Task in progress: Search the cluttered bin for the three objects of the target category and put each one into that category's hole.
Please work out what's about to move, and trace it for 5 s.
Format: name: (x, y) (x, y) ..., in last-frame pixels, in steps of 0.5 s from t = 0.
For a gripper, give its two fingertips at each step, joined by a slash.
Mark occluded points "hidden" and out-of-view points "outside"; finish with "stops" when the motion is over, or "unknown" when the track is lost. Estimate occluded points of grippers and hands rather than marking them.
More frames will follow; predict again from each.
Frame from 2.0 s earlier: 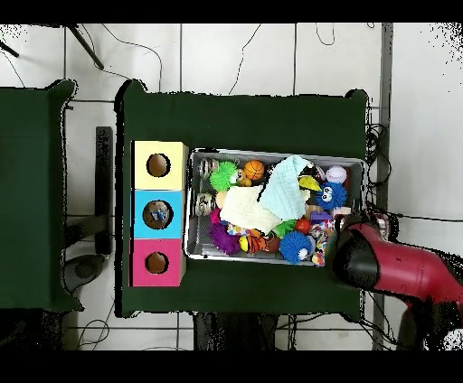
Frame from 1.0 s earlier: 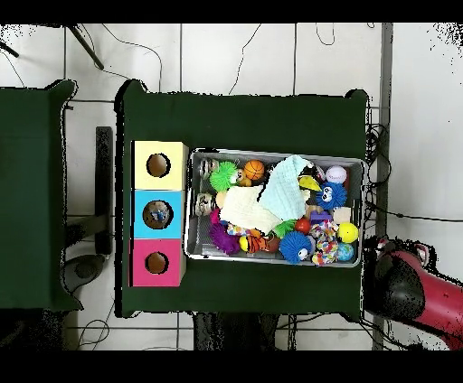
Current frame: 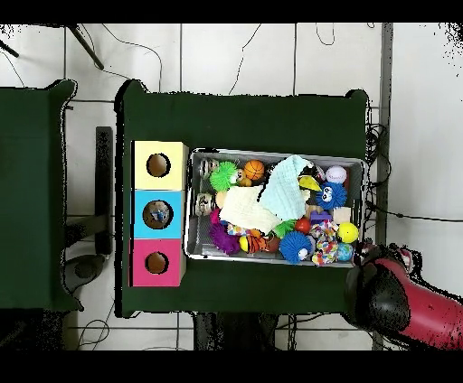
light blue cloth: (285, 189) (285, 189) (285, 189) (290, 197) stops
colourful polka-dot cloth: (325, 239) (325, 239) (325, 239) (325, 239) (325, 239) (323, 239) (323, 241) (323, 240) (323, 237) (318, 229) (279, 207)
gripper: (379, 244)/(397, 246) (326, 219)/(342, 217) (283, 211)/(297, 207) (309, 228)/(323, 226) (329, 237)/(343, 237) (321, 239)/(335, 238) (322, 236)/(322, 236) (325, 236)/(325, 236) (334, 238)/(334, 238) (331, 236)/(331, 236) (288, 212)/(288, 212)

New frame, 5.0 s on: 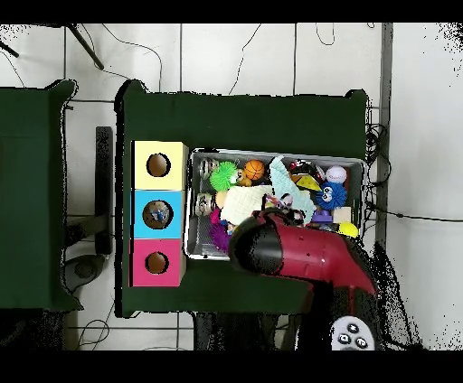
colourful polka-dot cloth: (279, 207) (260, 198) stops
gripper: (292, 214)/(292, 214) (267, 198)/(267, 198) (276, 198)/(291, 198) (291, 199)/(307, 201) (343, 210)/(360, 214) (366, 227)/(383, 230) (329, 219)/(344, 219) (317, 220)/(332, 220) (331, 228)/(345, 229) (330, 226)/(344, 226) (322, 224)/(336, 224)

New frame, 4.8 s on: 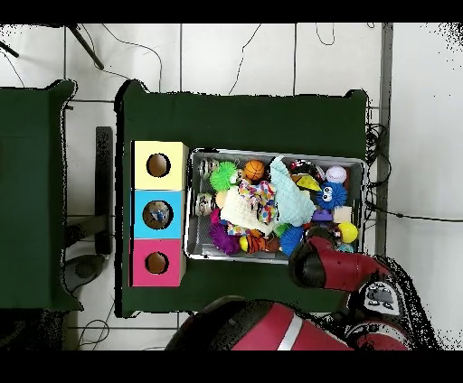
yellow ball: (348, 232) (348, 232) (348, 232) (348, 232) (348, 232) (348, 232) (350, 224) (351, 220) (351, 218) (351, 209) (350, 200)
gripper: (326, 225)/(340, 225) (322, 223)/(335, 223) (324, 224)/(338, 224) (323, 227)/(336, 227) (322, 230)/(336, 230) (322, 229)/(335, 229) (332, 226)/(332, 226) (337, 229)/(337, 229) (338, 228)/(340, 228) (336, 225)/(350, 226) (340, 226)/(348, 226)

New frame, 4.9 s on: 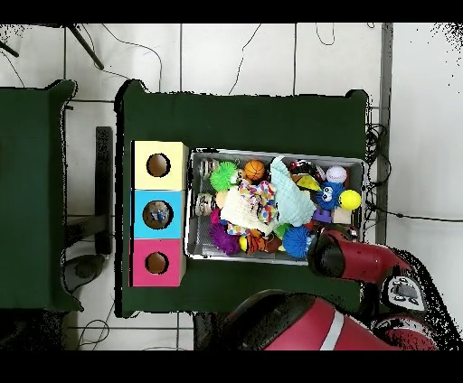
gripper: (339, 226)/(349, 226) (345, 227)/(345, 227) (345, 227)/(345, 227) (339, 227)/(351, 227) (338, 228)/(352, 229) (339, 232)/(353, 232) (343, 231)/(350, 232) (346, 231)/(346, 231) (343, 231)/(349, 231) (338, 231)/(352, 231) (342, 234)/(356, 235)

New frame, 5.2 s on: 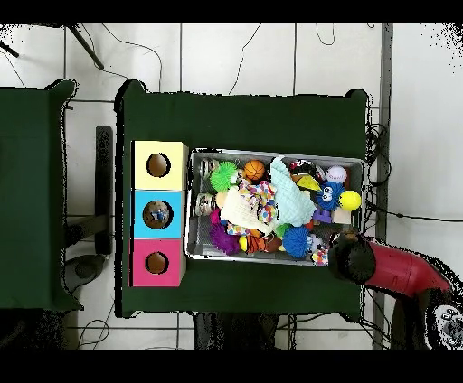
gripper: (346, 237)/(360, 239) (343, 237)/(358, 239) (334, 234)/(348, 236) (332, 235)/(334, 235) (332, 235)/(332, 235) (331, 235)/(331, 235) (328, 239)/(328, 239) (323, 235)/(328, 235) (311, 231)/(327, 231) (317, 244)/(332, 242) (335, 250)/(349, 247)

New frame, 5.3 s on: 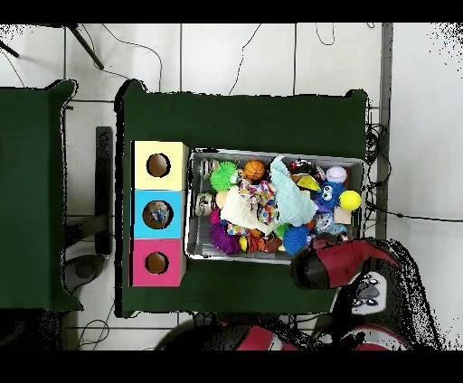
gripper: (335, 236)/(349, 233) (333, 229)/(346, 227) (340, 227)/(354, 227) (341, 228)/(354, 231) (321, 222)/(334, 225) (307, 210)/(321, 211) (307, 207)/(321, 208) (307, 216)/(321, 216) (315, 217)/(329, 216) (327, 221)/(340, 213) (294, 203)/(307, 198)

